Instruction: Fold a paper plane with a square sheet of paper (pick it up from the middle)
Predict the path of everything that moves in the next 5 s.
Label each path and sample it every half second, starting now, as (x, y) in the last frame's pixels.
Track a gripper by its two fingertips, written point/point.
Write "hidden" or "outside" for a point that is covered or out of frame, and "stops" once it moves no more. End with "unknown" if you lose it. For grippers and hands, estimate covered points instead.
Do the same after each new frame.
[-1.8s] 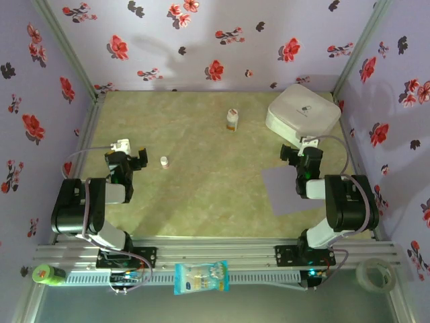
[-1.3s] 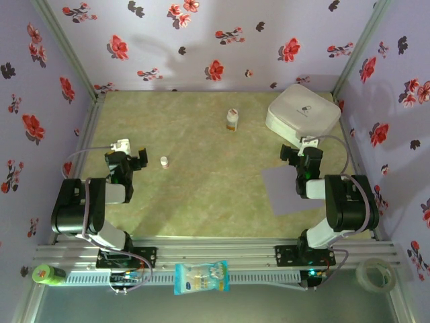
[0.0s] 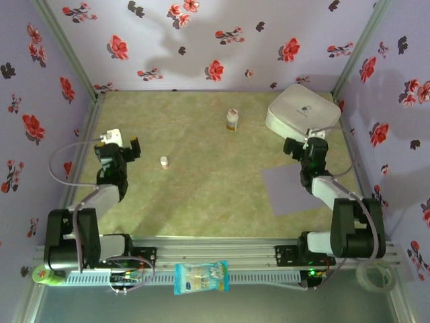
lavender square paper sheet: (292, 188) (292, 188) (292, 188) (292, 188) (274, 186) (255, 183) (247, 182) (234, 182) (220, 186) stops
robot's left gripper: (106, 143)/(131, 138) (101, 134)/(126, 126) (143, 151)/(161, 145) (157, 160)/(175, 155) (159, 161)/(178, 156) (160, 163)/(179, 158) (165, 164)/(185, 160) (170, 164)/(190, 160) (179, 165)/(197, 162) (203, 172)/(217, 172) (211, 183)/(227, 184)
robot's right gripper: (292, 140)/(315, 146) (292, 146)/(309, 160) (284, 168)/(298, 183) (274, 178)/(287, 191) (255, 173)/(266, 187) (232, 164)/(245, 178) (248, 168)/(262, 177) (239, 170)/(251, 181) (225, 172)/(235, 187) (267, 163)/(275, 179) (266, 168)/(279, 185)

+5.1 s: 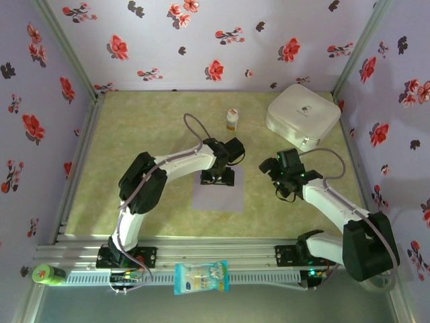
lavender square paper sheet: (218, 188) (218, 188) (218, 188) (218, 188) (218, 187) (219, 187) (220, 186) (222, 184) (228, 177) (240, 173) (242, 174)
robot's left gripper: (209, 183)/(226, 183) (210, 182)/(228, 183) (210, 184)/(228, 185) (211, 185)/(228, 185) (211, 185)/(228, 185) (212, 185)/(228, 185) (215, 184)/(227, 184) (216, 180)/(224, 180) (225, 169)/(234, 168) (234, 170)/(241, 167) (234, 172)/(241, 168)
robot's right gripper: (265, 168)/(279, 185) (260, 166)/(276, 182) (260, 167)/(275, 183) (260, 165)/(275, 181) (260, 164)/(276, 180) (262, 164)/(278, 181) (263, 165)/(279, 181) (264, 166)/(280, 182) (271, 162)/(288, 178) (275, 157)/(292, 173) (267, 160)/(284, 175)

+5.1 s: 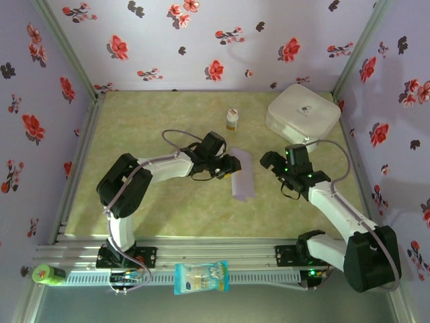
lavender square paper sheet: (242, 174) (236, 177) (234, 179) (234, 180) (233, 181) (232, 181) (232, 180) (231, 181) stops
robot's left gripper: (233, 172)/(240, 169) (228, 175)/(236, 172) (225, 178)/(233, 175) (223, 180)/(231, 177) (221, 181)/(230, 178) (218, 180)/(230, 177) (217, 179)/(228, 177) (215, 180)/(226, 178) (214, 179)/(225, 177) (211, 181)/(222, 180) (210, 182)/(221, 180)
robot's right gripper: (266, 160)/(282, 175) (264, 159)/(280, 173) (261, 160)/(277, 175) (259, 162)/(275, 176) (258, 162)/(273, 176) (257, 161)/(273, 176) (256, 162)/(272, 177) (255, 163)/(269, 177) (254, 167)/(270, 181) stops

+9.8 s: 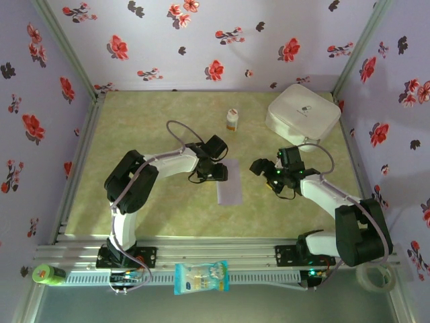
robot's right gripper: (252, 170)/(265, 182) (252, 170)/(265, 182) (252, 169)/(265, 181) (252, 169)/(265, 182) (252, 169)/(265, 182) (252, 169)/(264, 182) (252, 169)/(264, 182) (251, 169)/(264, 181) (251, 169)/(264, 181) (250, 171)/(261, 181) (247, 176)/(254, 182)

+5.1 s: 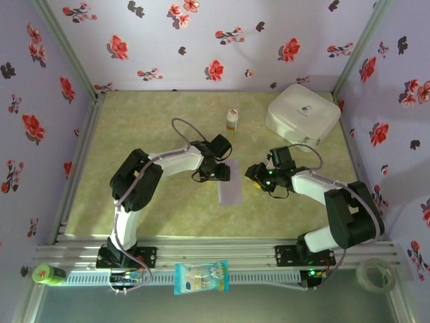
robot's left gripper: (212, 179)/(225, 179) (212, 179)/(225, 179) (212, 179)/(225, 179) (212, 179)/(225, 179) (212, 179)/(225, 179) (210, 176)/(224, 175) (222, 169)/(222, 169) (226, 176)/(226, 176) (220, 184)/(220, 184) (226, 183)/(226, 183) (221, 192)/(221, 192)
robot's right gripper: (246, 176)/(253, 182) (245, 176)/(250, 180) (244, 177)/(248, 180) (238, 180)/(238, 180) stops

